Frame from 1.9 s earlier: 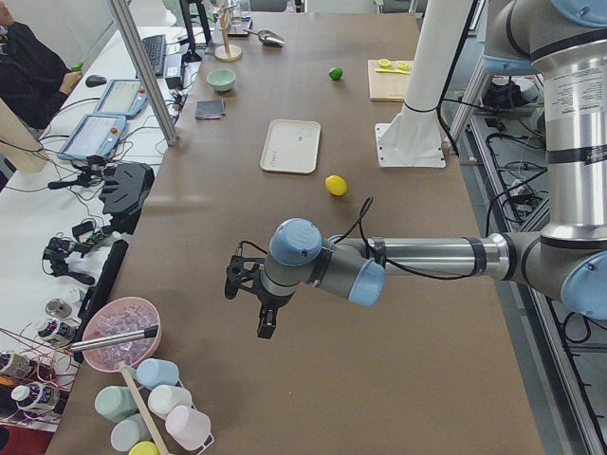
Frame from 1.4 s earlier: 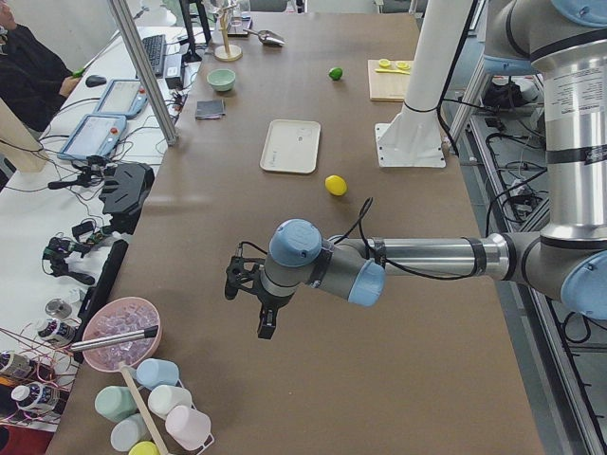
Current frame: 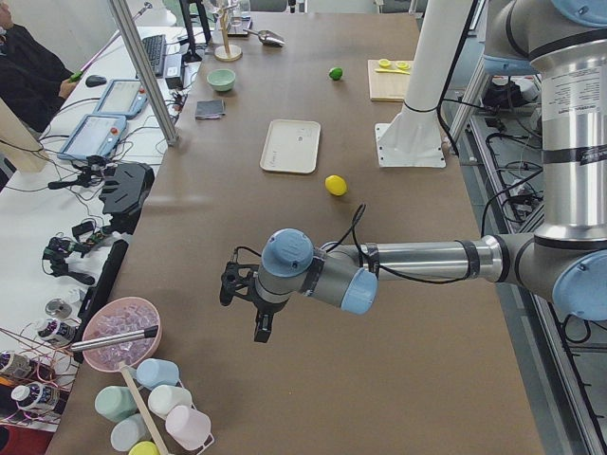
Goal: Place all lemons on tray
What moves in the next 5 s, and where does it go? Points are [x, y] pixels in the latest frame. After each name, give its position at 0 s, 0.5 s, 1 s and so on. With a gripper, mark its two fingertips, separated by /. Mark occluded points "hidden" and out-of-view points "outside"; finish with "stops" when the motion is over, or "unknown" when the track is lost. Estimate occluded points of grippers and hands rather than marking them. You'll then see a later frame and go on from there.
green lime: [336, 73] [336, 73] [336, 73] [336, 73] [336, 73] [336, 73] [336, 73] [331, 69] [324, 63] [319, 63] [316, 75]
robot's left gripper: [259, 333]/[264, 298] [254, 332]/[261, 297] [247, 323]/[257, 289] [246, 314]/[254, 280] [253, 272]/[257, 241] [263, 233]/[266, 205] [266, 211]/[272, 185] [273, 196]/[279, 171] [283, 187]/[289, 164] [304, 180]/[313, 160] [317, 177]/[329, 160]
robot's right gripper: [294, 16]/[293, 10] [295, 23]/[292, 17] [294, 47]/[290, 41] [309, 65]/[305, 59] [328, 68]/[322, 62] [333, 73]/[327, 66] [337, 78]/[332, 71] [338, 79]/[334, 75] [327, 69]/[325, 66] [314, 64]/[313, 62] [303, 76]/[304, 74]

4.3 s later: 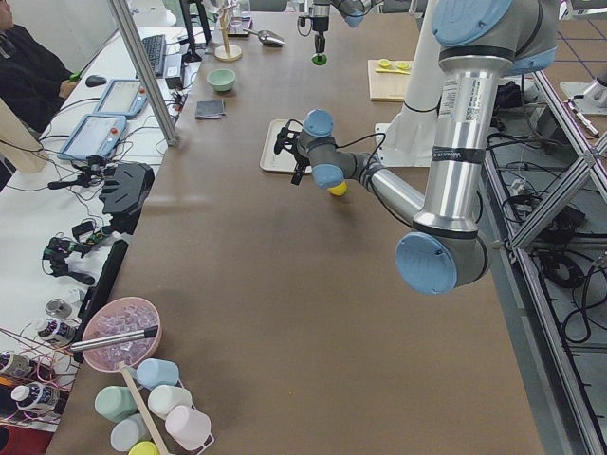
yellow lemon: [336, 185] [336, 185] [336, 185] [336, 185] [336, 185] [336, 186] [337, 185] [339, 183] [326, 170] [309, 155] [292, 140]
green lime: [320, 59] [317, 71] [314, 83] [311, 95] [308, 102] [304, 108] [302, 113] [302, 116] hidden hidden hidden
robot's left gripper: [295, 182]/[304, 161] [315, 177]/[326, 159] [316, 179]/[329, 163] [313, 188]/[327, 173] [321, 186]/[334, 170] [324, 187]/[337, 171] [324, 190]/[337, 174] [328, 187]/[337, 175] [324, 168]/[334, 155] [298, 134]/[306, 121] [281, 138]/[288, 125]
robot's right gripper: [320, 64]/[318, 62] [305, 69]/[306, 67] [305, 89]/[307, 86] [309, 100]/[311, 96] [309, 101]/[311, 98] [302, 111]/[304, 107] [298, 118]/[301, 114] [299, 121]/[302, 116] [298, 125]/[301, 121] [294, 133]/[296, 128] [285, 127]/[289, 121]

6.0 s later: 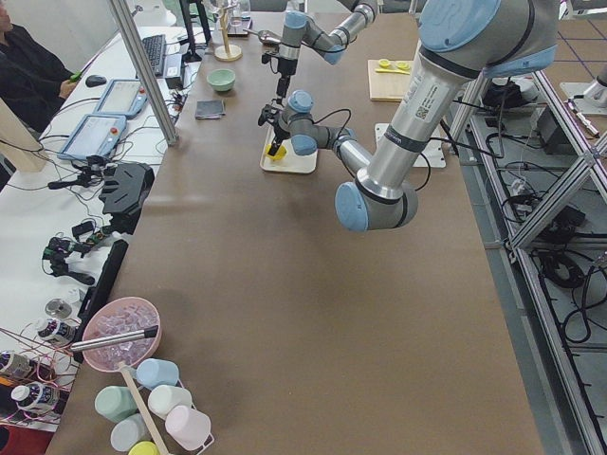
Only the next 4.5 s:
robot's left gripper: [270, 154]/[278, 139] [244, 154]/[252, 136] [204, 196]/[215, 176] [197, 267]/[206, 244] [203, 330]/[217, 302] [228, 335]/[238, 301] [255, 333]/[261, 298] stops
robot's right gripper: [278, 105]/[283, 99] [286, 77]/[288, 70] [281, 61]/[283, 51] [276, 51]/[277, 38] [295, 24]/[292, 15] [312, 16]/[309, 9] stops

